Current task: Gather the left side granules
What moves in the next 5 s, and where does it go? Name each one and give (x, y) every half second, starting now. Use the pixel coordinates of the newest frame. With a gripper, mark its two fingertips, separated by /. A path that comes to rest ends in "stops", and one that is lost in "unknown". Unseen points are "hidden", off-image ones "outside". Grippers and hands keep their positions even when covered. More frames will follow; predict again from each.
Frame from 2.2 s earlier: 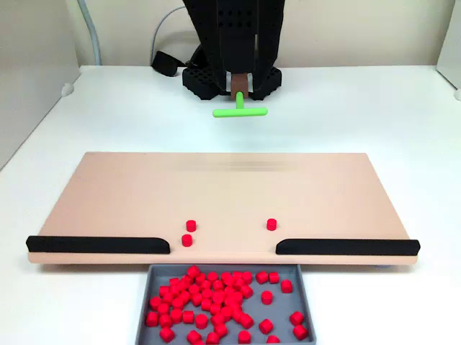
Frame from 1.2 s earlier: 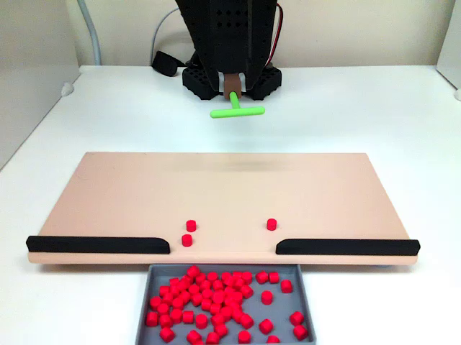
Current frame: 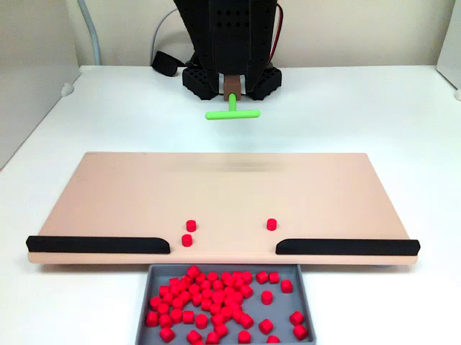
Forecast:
green T-shaped pusher with brown handle: (232, 100) (228, 100) (257, 106) (292, 116) (316, 146) (321, 162) (327, 177) (336, 193) (338, 202) (339, 211) (332, 216)
gripper: (221, 90)/(232, 90) (221, 89)/(231, 90) (258, 90)/(267, 91) (306, 98)/(315, 101) (334, 131)/(342, 135) (343, 143)/(350, 148) (353, 165)/(359, 171) (360, 183)/(365, 189) (355, 191)/(358, 197) (361, 203)/(363, 210) (355, 212)/(357, 218)

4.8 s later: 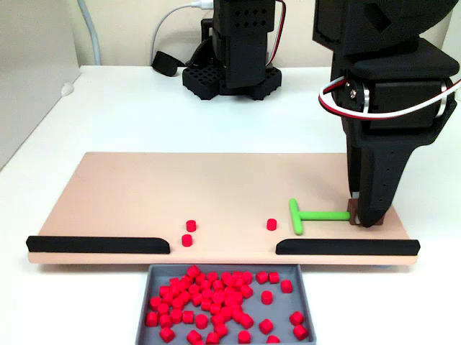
green T-shaped pusher with brown handle: (337, 215) (324, 218) (305, 221) (289, 224) (280, 225) (273, 225) (280, 215) (324, 158) (309, 70) (242, 73) (231, 76)
red cylindrical granule: (272, 224) (272, 224) (254, 226) (236, 227) (227, 227) (220, 228) (216, 227) stops
gripper: (359, 210)/(361, 216) (342, 216)/(344, 223) (319, 220)/(320, 228) (300, 223)/(301, 231) (286, 224)/(286, 231) (281, 224)/(282, 232) (291, 217)/(292, 225) (360, 151)/(364, 157) (311, 53)/(321, 55) (222, 63)/(233, 63) (224, 67)/(233, 68)

